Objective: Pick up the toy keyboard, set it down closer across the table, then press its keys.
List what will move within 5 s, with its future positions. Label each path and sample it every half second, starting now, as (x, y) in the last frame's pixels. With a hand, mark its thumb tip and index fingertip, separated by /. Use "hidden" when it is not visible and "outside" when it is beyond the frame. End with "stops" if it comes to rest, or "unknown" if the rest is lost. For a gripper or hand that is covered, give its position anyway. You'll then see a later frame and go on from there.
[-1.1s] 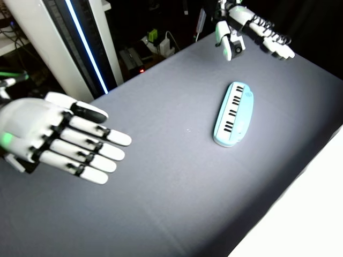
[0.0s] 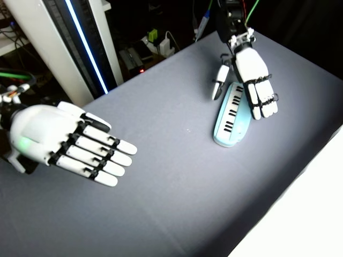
light blue toy keyboard: (234, 114) (234, 114) (233, 115) (229, 112) (218, 111) (193, 127) (165, 146) (157, 151) stops
left robot hand: (110, 129)/(136, 151) (109, 133)/(135, 153) (108, 134)/(135, 154) (108, 133)/(135, 153) (108, 132)/(135, 152) (107, 128)/(133, 147) (107, 123)/(134, 140) (107, 118)/(135, 133) (115, 114)/(144, 131) (126, 111)/(157, 134) (127, 112)/(161, 140)
right robot hand: (214, 100)/(257, 119) (216, 106)/(258, 126) (216, 108)/(255, 128) (215, 105)/(249, 127) (207, 102)/(234, 125) (186, 116)/(207, 144) (162, 130)/(177, 166) (154, 121)/(176, 162) (187, 98)/(221, 127) (232, 75)/(275, 86) (234, 72)/(277, 81)

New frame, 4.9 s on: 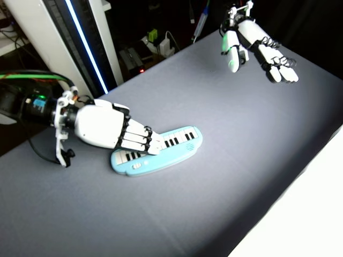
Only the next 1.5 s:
left robot hand: (129, 111)/(163, 141) (123, 115)/(153, 137) (119, 116)/(149, 137) (107, 108)/(135, 124)
right robot hand: (234, 72)/(278, 81) (232, 73)/(276, 81) (230, 73)/(276, 80) (229, 63)/(281, 65)

